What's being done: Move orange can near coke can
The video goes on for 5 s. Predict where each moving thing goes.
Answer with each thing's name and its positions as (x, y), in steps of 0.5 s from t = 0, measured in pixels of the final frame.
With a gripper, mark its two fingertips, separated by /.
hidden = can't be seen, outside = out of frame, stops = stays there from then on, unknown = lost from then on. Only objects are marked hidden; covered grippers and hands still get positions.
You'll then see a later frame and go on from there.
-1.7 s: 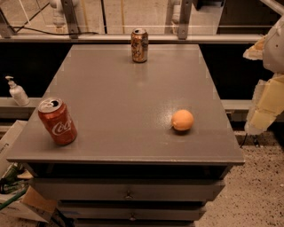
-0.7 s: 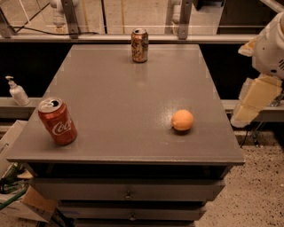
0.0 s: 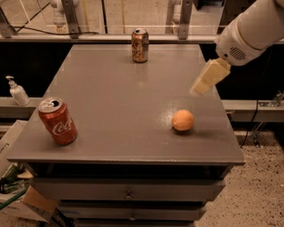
robot gripper: (193, 93)/(216, 41) (184, 86)/(209, 40) (175, 79)/(202, 40) (167, 74)/(196, 41) (160, 72)/(191, 43) (150, 62)/(179, 41) (139, 55)/(164, 38) (129, 51)/(149, 37) (122, 49)/(136, 38) (126, 47)/(134, 40) (130, 46)/(135, 41)

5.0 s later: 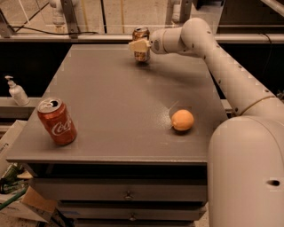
orange can: (142, 44) (142, 51) (138, 56) (132, 61) (126, 67) (111, 86) (96, 100) (85, 109) (82, 111) (79, 114) (78, 115)
red coke can: (58, 121) (58, 121) (58, 121) (58, 121) (58, 121) (58, 121) (58, 121) (57, 122) (54, 122) (52, 122) (50, 122)
robot gripper: (130, 46)/(135, 41) (129, 52)/(135, 43) (125, 59)/(131, 47) (119, 65)/(125, 52) (113, 71)/(119, 56) (97, 93)/(102, 75) (84, 109)/(89, 88) (74, 118)/(80, 95) (71, 121)/(77, 98) (68, 124)/(74, 100) (71, 130)/(73, 99)

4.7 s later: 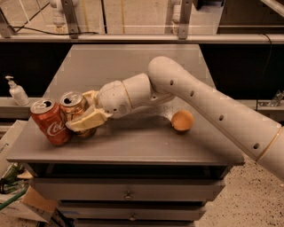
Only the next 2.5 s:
robot gripper: (67, 125)/(73, 101) (73, 133)/(73, 98) (79, 141)/(72, 95) (84, 142)/(74, 89) (94, 121)/(85, 69) (110, 102)/(106, 49)

